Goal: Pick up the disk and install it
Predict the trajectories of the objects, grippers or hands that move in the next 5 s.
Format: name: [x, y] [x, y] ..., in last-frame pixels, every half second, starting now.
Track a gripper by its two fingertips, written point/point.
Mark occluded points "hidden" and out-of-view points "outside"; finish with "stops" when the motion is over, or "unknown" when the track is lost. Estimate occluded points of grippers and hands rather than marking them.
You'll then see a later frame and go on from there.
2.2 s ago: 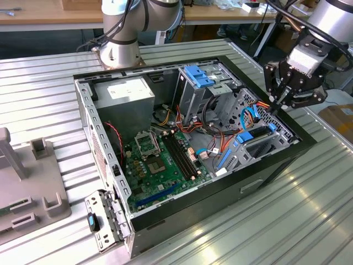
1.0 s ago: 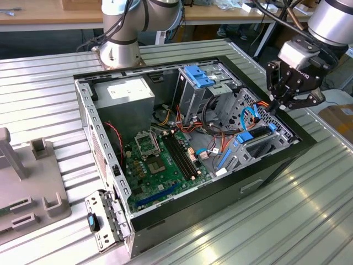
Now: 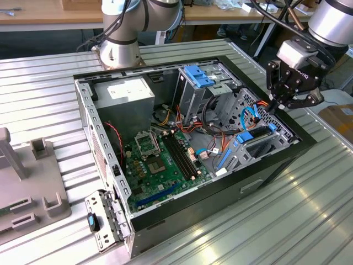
multicoloured power cable with black connector: [259, 109] [258, 109] [257, 110] [256, 110] [255, 112] [255, 113] [254, 115] [254, 117] [253, 119] stops
gripper: [272, 109]/[274, 111] [269, 110]/[271, 113] [266, 111]/[268, 113] [265, 111]/[267, 113] [266, 113]/[268, 116] [265, 117]/[267, 119] [264, 117]/[266, 120] [265, 119]/[267, 121] [262, 123]/[264, 125] stops

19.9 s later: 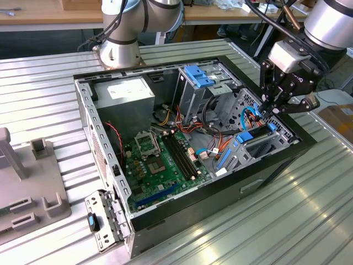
gripper: [265, 110]/[269, 115] [262, 109]/[267, 114] [261, 111]/[266, 115] [261, 111]/[265, 116] [260, 110]/[266, 117] [260, 112]/[266, 119] [258, 113]/[265, 121] [258, 114]/[264, 121] [260, 116]/[262, 119] stops

